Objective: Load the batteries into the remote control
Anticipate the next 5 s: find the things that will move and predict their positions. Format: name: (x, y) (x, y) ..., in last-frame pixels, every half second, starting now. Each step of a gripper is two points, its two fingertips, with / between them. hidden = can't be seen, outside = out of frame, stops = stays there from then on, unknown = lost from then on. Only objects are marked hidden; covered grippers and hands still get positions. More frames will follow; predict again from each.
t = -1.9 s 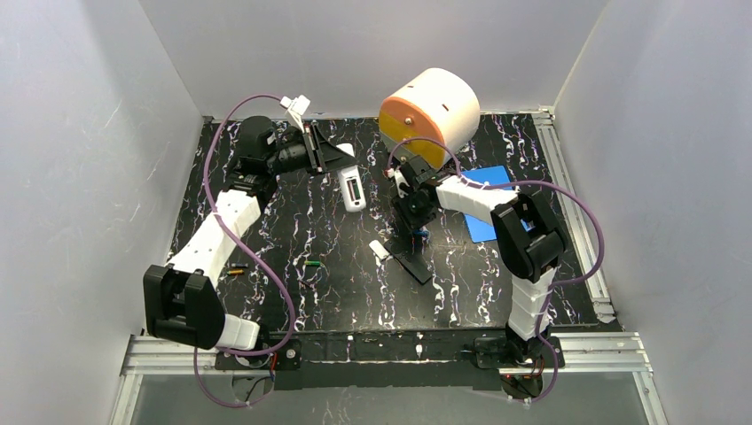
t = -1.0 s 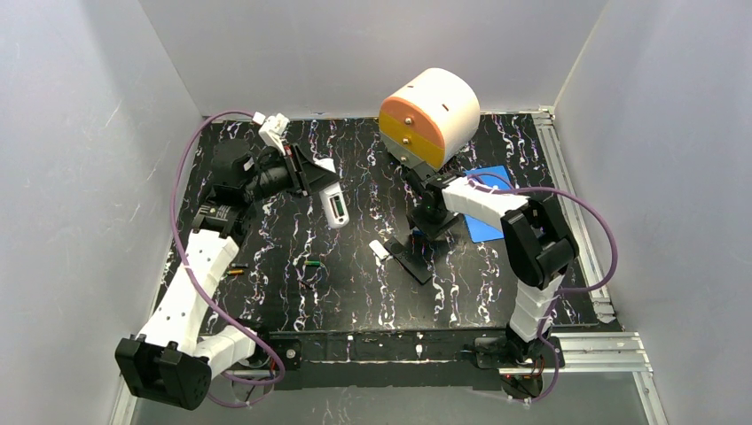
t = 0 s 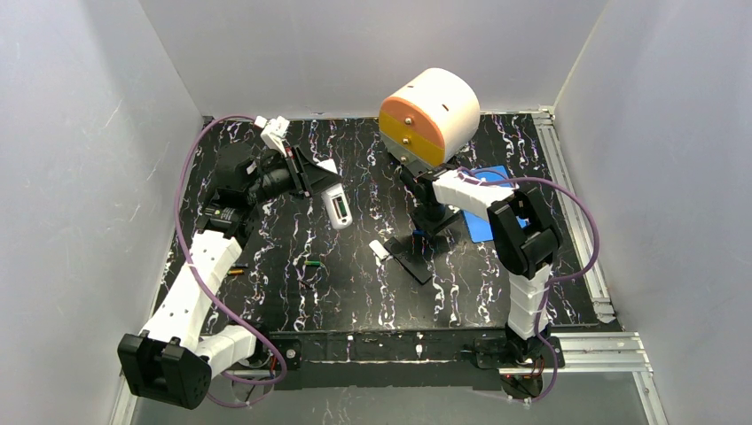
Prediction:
white remote control: (335, 195) (335, 195) (335, 195) (335, 195) (336, 195) (341, 198) (351, 201) (361, 197) stops
blue battery: (419, 234) (419, 236) (418, 237) hidden hidden hidden hidden (371, 189) (368, 201) stops
robot's left gripper: (337, 176)/(340, 176) (338, 176)/(340, 176) (338, 176)/(340, 176) (338, 177)/(340, 176) (338, 176)/(340, 176) (343, 180)/(346, 180) (358, 186)/(359, 185) (366, 181)/(367, 179) stops
robot's right gripper: (421, 229)/(429, 239) (423, 231)/(428, 236) (417, 233)/(426, 240) (416, 238)/(422, 243) (419, 240)/(421, 241) (422, 235)/(424, 236) (389, 200)/(391, 200) (373, 198)/(375, 198) (372, 211)/(374, 211) stops

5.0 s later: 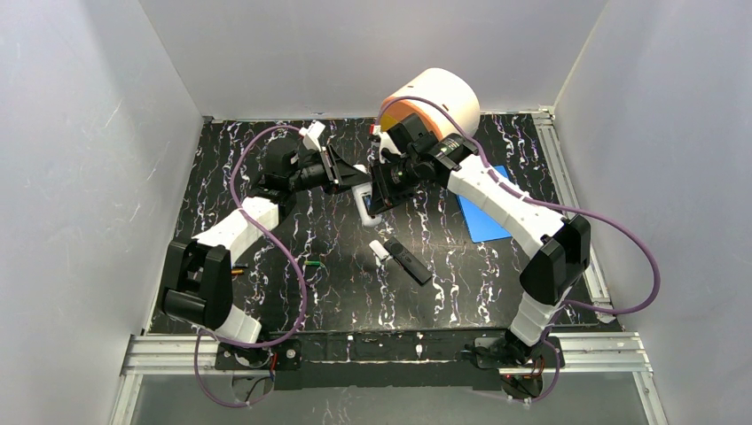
white remote control: (365, 196) (367, 196) (369, 185) (369, 145) (364, 124) (363, 123) (362, 121) (362, 121) (361, 121) (361, 123) (362, 128)
blue battery: (369, 203) hidden (375, 195) (376, 147) (369, 124) (368, 123) (368, 122) (367, 122) (367, 122) (367, 125) (368, 130)
robot's left gripper: (368, 180)/(370, 178) (369, 180)/(370, 178) (370, 171)/(371, 168) (367, 127)/(366, 123) (359, 108)/(357, 103) (357, 104)/(355, 100) (357, 105)/(355, 100) (357, 105)/(355, 100) (357, 105)/(355, 101) (357, 107)/(356, 103) (357, 111)/(356, 107)
robot's right gripper: (370, 212)/(374, 212) (367, 212)/(377, 210) (365, 183)/(387, 183) (382, 135)/(397, 144) (381, 117)/(385, 130) (378, 123)/(383, 138) (375, 121)/(378, 137) (377, 118)/(379, 134) (371, 120)/(373, 134) (370, 126)/(373, 136) (370, 132)/(380, 149)

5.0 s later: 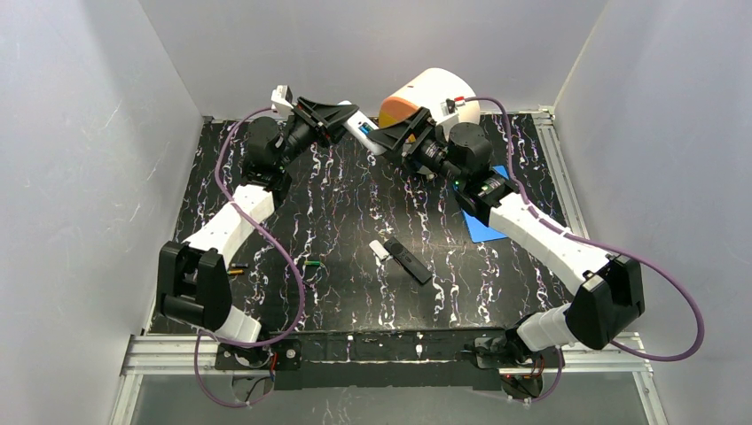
white remote control: (362, 128) (357, 142) (354, 157) (354, 160) (354, 163) (359, 176) (357, 224) (343, 246) (341, 252) stops
blue battery: (368, 130) (364, 148) hidden hidden hidden hidden hidden hidden hidden hidden (349, 254)
robot's left gripper: (357, 111)/(356, 107) (352, 125)/(353, 122) (350, 141)/(352, 138) (350, 144)/(351, 141) (349, 146)/(350, 143) (319, 177)/(333, 158) (270, 221)/(292, 199) (265, 225)/(288, 204) (268, 222)/(292, 201) stops
robot's right gripper: (370, 132)/(380, 149) (380, 132)/(397, 139) (352, 164)/(380, 148) (347, 174)/(367, 160) (346, 178)/(360, 168) (357, 190)/(369, 176) (360, 234)/(367, 220) (347, 262)/(352, 247) (346, 265)/(352, 247) (344, 262)/(353, 242) (371, 257)/(381, 247)

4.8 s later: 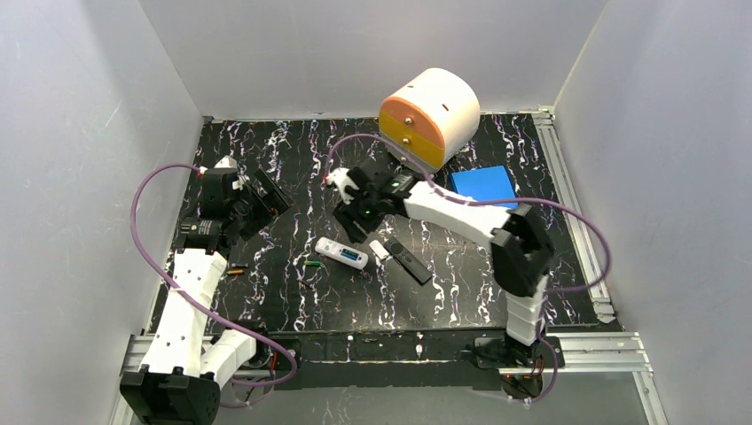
white battery cover: (378, 250) hidden (377, 250) hidden hidden hidden hidden (356, 239) hidden hidden (358, 215)
robot's left gripper: (268, 220)/(292, 200) (277, 214)/(299, 194) (280, 211)/(301, 192) (280, 211)/(302, 192) (280, 212)/(302, 193) (285, 211)/(306, 192) (311, 228)/(327, 212) (342, 234)/(352, 219) (353, 232)/(355, 228) (355, 232)/(355, 232) (356, 210)/(356, 210)
robot's right gripper: (350, 242)/(363, 226) (389, 278)/(400, 270) (390, 265)/(404, 256) (380, 262)/(396, 250) (378, 258)/(390, 249) (383, 257)/(390, 251) (379, 250)/(387, 244) (365, 251)/(372, 246) (360, 249)/(367, 243) (357, 244)/(363, 238) (372, 212)/(391, 212)

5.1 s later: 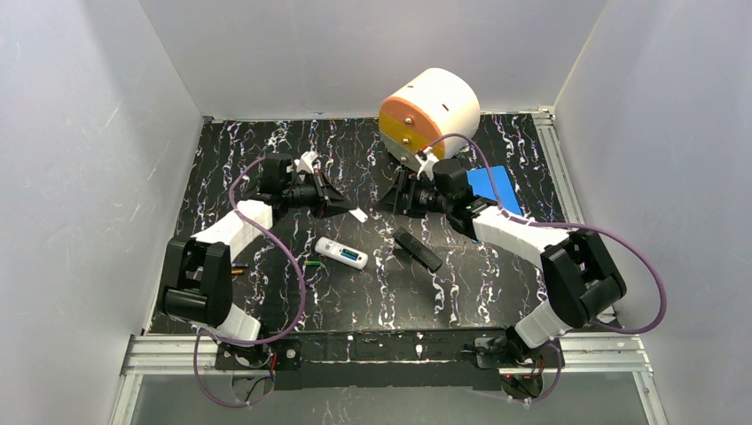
white battery cover: (358, 215) (358, 195) (359, 188) (360, 189) (360, 189) (357, 195) (346, 229) (344, 243) (345, 247) stops
robot's left gripper: (356, 207)/(356, 207) (356, 184)/(356, 184) (356, 178)/(356, 178) (355, 181)/(355, 181) (355, 182)/(355, 182) (351, 194)/(356, 177) (313, 228)/(330, 210) (309, 250)/(326, 236) (313, 250)/(329, 237) stops
robot's right gripper: (373, 207)/(390, 210) (364, 187)/(369, 199) (363, 184)/(364, 193) (363, 184)/(363, 186) (362, 184)/(363, 188) (363, 190)/(363, 191) (354, 225)/(355, 226) (354, 249)/(355, 250) stops

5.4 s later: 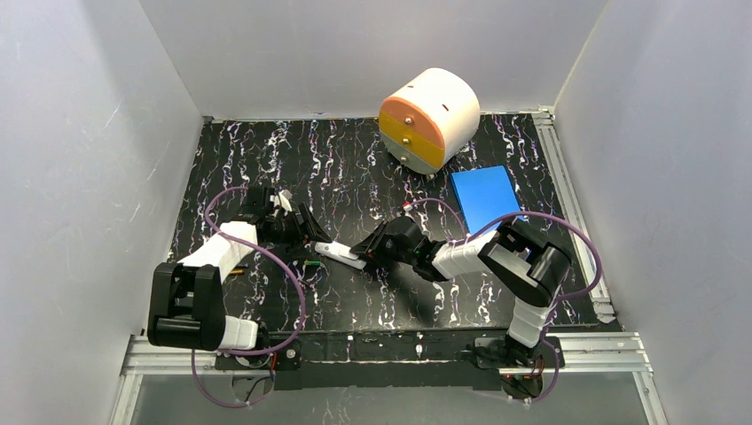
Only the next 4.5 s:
white remote control: (341, 252) (341, 252) (342, 252) (342, 251) (342, 251) (343, 251) (343, 251) (343, 251) (344, 244) (356, 215)
robot's left gripper: (315, 254)/(330, 240) (315, 254)/(331, 240) (315, 254)/(331, 240) (315, 254)/(331, 240) (315, 254)/(330, 240) (315, 255)/(330, 241) (296, 253)/(317, 237) (280, 251)/(303, 233) stops
robot's right gripper: (352, 250)/(357, 255) (352, 245)/(362, 255) (354, 252)/(360, 257) (354, 249)/(364, 257) (354, 250)/(359, 254) (349, 249)/(354, 253) (334, 234)/(362, 225) (346, 263)/(365, 245) (346, 259)/(357, 246) (350, 222)/(364, 215)

